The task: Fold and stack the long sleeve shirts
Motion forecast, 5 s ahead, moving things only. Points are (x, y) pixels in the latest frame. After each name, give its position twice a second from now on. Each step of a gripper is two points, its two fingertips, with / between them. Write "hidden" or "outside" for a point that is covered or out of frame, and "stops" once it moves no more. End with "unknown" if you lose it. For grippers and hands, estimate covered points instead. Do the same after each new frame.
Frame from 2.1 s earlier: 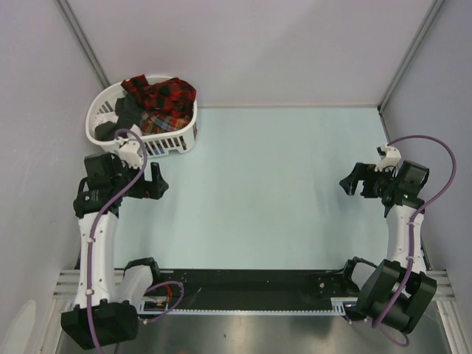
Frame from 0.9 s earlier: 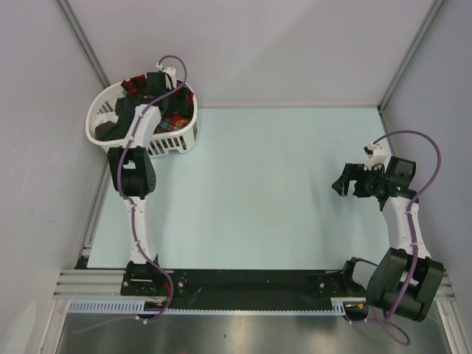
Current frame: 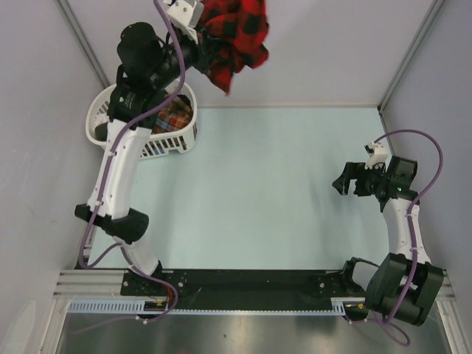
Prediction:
red and black checked shirt: (235, 35) (278, 181) (281, 188) (281, 188) (279, 175) (290, 157) (283, 189) (274, 196) (277, 193) (280, 190) (283, 190)
robot's left gripper: (222, 38)/(223, 38) (233, 138)/(246, 153) (218, 177)/(229, 190) (242, 191)/(249, 199) (226, 163)/(226, 163) (192, 139)/(192, 139) (199, 228)/(200, 238) (200, 203)/(209, 219) (203, 209)/(203, 209) (189, 188)/(189, 188) (205, 165)/(205, 165)
robot's right gripper: (334, 183)/(355, 182) (344, 179)/(365, 178) (306, 190)/(323, 182) (296, 196)/(309, 190) (328, 158)/(328, 158) (361, 126)/(361, 126) (349, 181)/(366, 179) (299, 180)/(314, 169) (319, 176)/(319, 176) (363, 151)/(363, 151) (340, 159)/(361, 152)

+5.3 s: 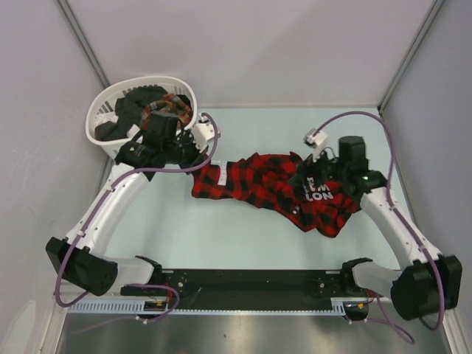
red and black checked shirt: (285, 190) (285, 190) (285, 189) (300, 179) (315, 174) (316, 179) (305, 189) (300, 193) stops
robot's left gripper: (205, 161)/(205, 161) (203, 158)/(203, 158) (202, 157)/(202, 157) (252, 172)/(253, 176) (227, 163)/(234, 176) (243, 143)/(249, 154) (233, 194)/(233, 194) (221, 177)/(225, 190) (248, 191)/(249, 201) (236, 203)/(236, 204) (231, 206)/(231, 206)
robot's right gripper: (289, 181)/(302, 168) (249, 173)/(261, 158) (248, 167)/(248, 167) (292, 133)/(292, 133) (357, 137)/(357, 137) (351, 155)/(351, 155) (355, 174)/(355, 174) (354, 191)/(354, 191) stops

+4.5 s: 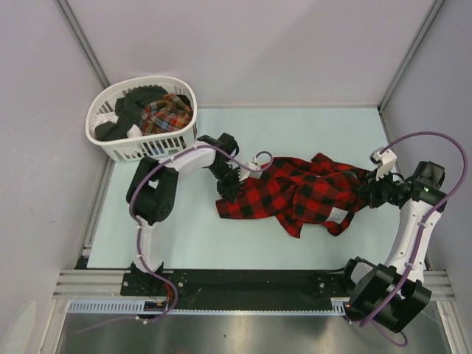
red and black checked shirt: (298, 193) (298, 193) (306, 185) (313, 151) (290, 116) (281, 160) (280, 199) (285, 214) (285, 212) stops
robot's left gripper: (235, 203)/(235, 204) (231, 207)/(231, 207) (221, 183)/(221, 183) (212, 121)/(212, 121) (153, 81)/(153, 81) (86, 43)/(86, 43) (197, 120)/(197, 120) (220, 143)/(220, 143) (215, 132)/(223, 140) (204, 192)/(214, 204) (204, 229)/(207, 241)
robot's right gripper: (354, 191)/(354, 191) (354, 187)/(354, 187) (359, 168)/(359, 168) (392, 98)/(392, 98) (453, 66)/(453, 66) outside (380, 115)/(380, 115) (349, 153)/(349, 153) (351, 138)/(368, 136) (359, 192)/(373, 192) (354, 217)/(359, 218)

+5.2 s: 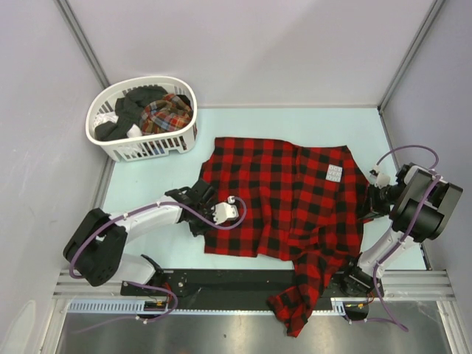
robot's left gripper: (204, 231)/(205, 234) (199, 232)/(199, 232) (195, 232)/(196, 240) (197, 227)/(199, 239) (199, 233)/(199, 233) (203, 205)/(209, 225) (207, 201)/(215, 222) (207, 197)/(215, 217) (218, 131)/(228, 144) (222, 132)/(227, 141) (220, 141)/(221, 142)
robot's right gripper: (358, 218)/(358, 218) (359, 217)/(359, 217) (373, 190)/(383, 194) (366, 190)/(372, 193) (372, 192)/(372, 192) (370, 180)/(384, 178) (323, 236)/(329, 218) (322, 221)/(323, 216) (335, 178)/(335, 178) (338, 167)/(338, 167) (346, 149)/(346, 149)

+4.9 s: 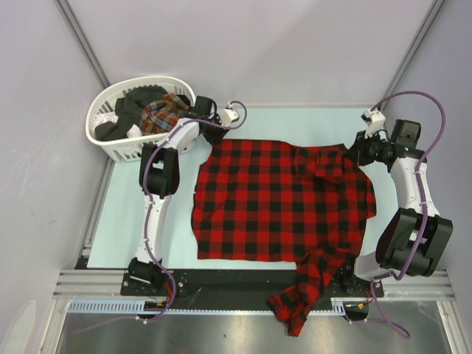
red and black checked shirt: (284, 209) (284, 207) (285, 204) (285, 207) (284, 215) (283, 218) stops
robot's left gripper: (219, 139)/(221, 142) (221, 141)/(221, 141) (219, 129)/(219, 129) (213, 143)/(213, 143) (211, 165)/(211, 165) (214, 179)/(214, 179) (210, 178)/(213, 190) (208, 140)/(221, 164) (258, 178)/(268, 206) (289, 186)/(303, 211) (293, 183)/(307, 201)
robot's right gripper: (344, 155)/(344, 155) (353, 132)/(353, 132) (367, 117)/(367, 117) (385, 120)/(385, 120) (379, 151)/(379, 151) (364, 183)/(364, 183) (345, 196)/(345, 196) (317, 186)/(317, 186) (305, 172)/(305, 172) (302, 174)/(302, 174) (305, 180)/(305, 180)

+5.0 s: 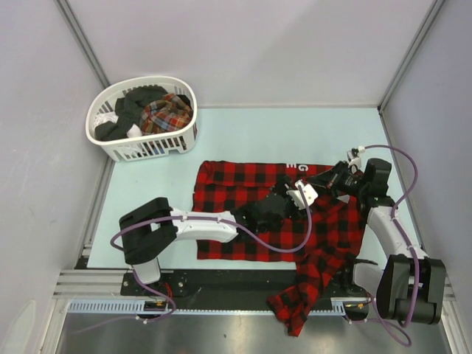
robot's left gripper: (293, 183)/(307, 201) (289, 182)/(299, 194) (293, 186)/(309, 207) (291, 185)/(291, 185) (302, 220)/(302, 220) (300, 248)/(300, 248) (293, 244)/(293, 244) (258, 181)/(258, 181) (238, 195)/(238, 195) (229, 190)/(230, 190) (213, 169)/(223, 180)
robot's right gripper: (305, 180)/(305, 180) (306, 180)/(306, 180) (307, 174)/(307, 174) (307, 177)/(307, 177) (341, 160)/(348, 166) (330, 167)/(335, 169) (336, 178)/(341, 180) (334, 171)/(342, 173) (331, 178)/(339, 179) (333, 179)/(341, 181) (341, 162)/(353, 160)

